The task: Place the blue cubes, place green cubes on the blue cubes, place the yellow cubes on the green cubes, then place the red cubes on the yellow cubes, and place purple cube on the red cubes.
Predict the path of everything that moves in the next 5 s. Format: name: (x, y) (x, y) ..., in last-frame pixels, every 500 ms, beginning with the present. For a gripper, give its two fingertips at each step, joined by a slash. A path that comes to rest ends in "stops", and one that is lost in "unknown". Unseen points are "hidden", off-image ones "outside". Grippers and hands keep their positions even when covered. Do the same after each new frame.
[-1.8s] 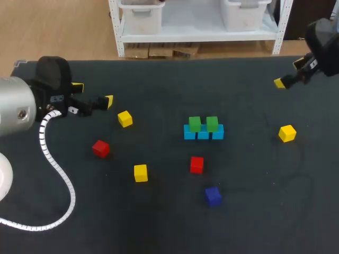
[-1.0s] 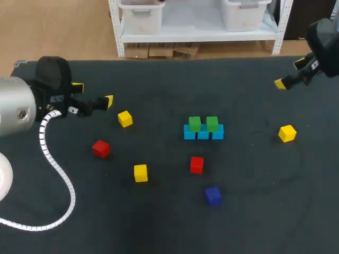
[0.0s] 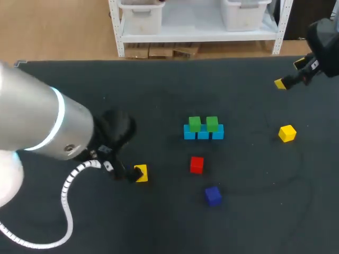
yellow cube: (140, 173) (140, 173) (140, 173) (141, 173) (141, 162) (153, 130) (175, 107) (186, 109) (198, 111) (204, 114) (204, 116)
robot's left gripper: (124, 145)/(140, 173) (133, 156)/(138, 186) (138, 159)/(141, 187) (140, 164)/(141, 188) (141, 163)/(141, 172) (147, 112)/(149, 122) (187, 94)/(188, 103) (203, 97)/(205, 105) (202, 104)/(203, 112) (203, 109)/(204, 117) (202, 109)/(203, 117)

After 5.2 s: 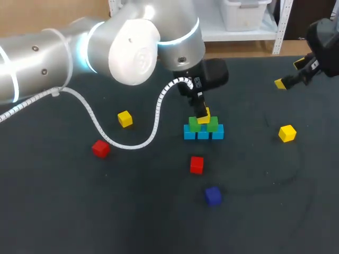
robot's left gripper: (202, 110)/(204, 118) (202, 110)/(203, 118) (201, 105)/(204, 123) (188, 93)/(196, 116) (192, 101)/(196, 128) (197, 96)/(200, 123) (197, 93)/(201, 120) (198, 93)/(201, 120) (200, 93)/(204, 119) (176, 90)/(184, 116) (131, 113)/(144, 136)

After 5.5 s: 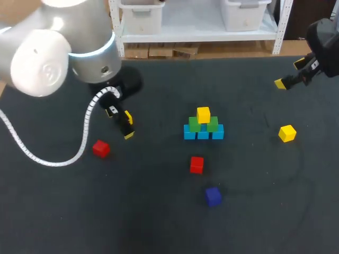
yellow cube: (125, 119) (125, 119) (125, 118) (124, 118) (124, 118) (142, 116) (165, 114) (182, 114) (187, 116) (189, 116) (191, 115)
robot's left gripper: (112, 115)/(127, 135) (116, 113)/(127, 134) (120, 111)/(131, 131) (117, 111)/(128, 130) (119, 116)/(123, 123) (139, 102)/(142, 109) (166, 107)/(167, 114) (179, 111)/(180, 118) (185, 113)/(186, 120) (187, 112)/(188, 119) (188, 111)/(189, 118)

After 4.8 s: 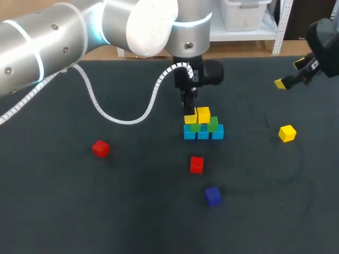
robot's left gripper: (188, 111)/(189, 118) (188, 111)/(189, 119) (189, 111)/(190, 119) (189, 111)/(190, 119) (183, 99)/(188, 119) (162, 85)/(171, 106) (127, 74)/(148, 93) (98, 85)/(126, 101) (83, 79)/(114, 90) (90, 66)/(119, 77) (89, 67)/(118, 78)

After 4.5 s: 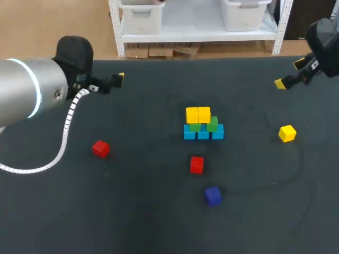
yellow cube: (287, 133) (287, 133) (287, 133) (287, 133) (287, 133) (287, 133) (286, 133) (281, 124) (267, 109) (248, 111) (235, 116)
robot's right gripper: (278, 84)/(296, 67) (278, 84)/(296, 67) (278, 84)/(296, 67) (282, 110)/(296, 88) (285, 132)/(305, 115) (279, 141)/(300, 126) (282, 139)/(296, 130) (282, 132)/(288, 126) (272, 108)/(273, 100) (251, 119)/(247, 109) (238, 121)/(235, 112)

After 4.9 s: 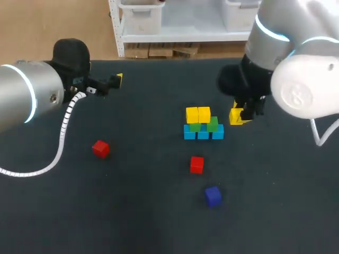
yellow cube: (237, 116) (226, 115) (220, 115) (219, 115) stops
robot's right gripper: (241, 121)/(238, 112) (228, 119)/(226, 110) (223, 119)/(221, 111) (222, 120)/(221, 112) (221, 119)/(219, 112) (220, 120)/(218, 112) (220, 125)/(216, 108) (222, 126)/(216, 102) (223, 126)/(217, 101) (222, 124)/(218, 105) (222, 123)/(217, 105)

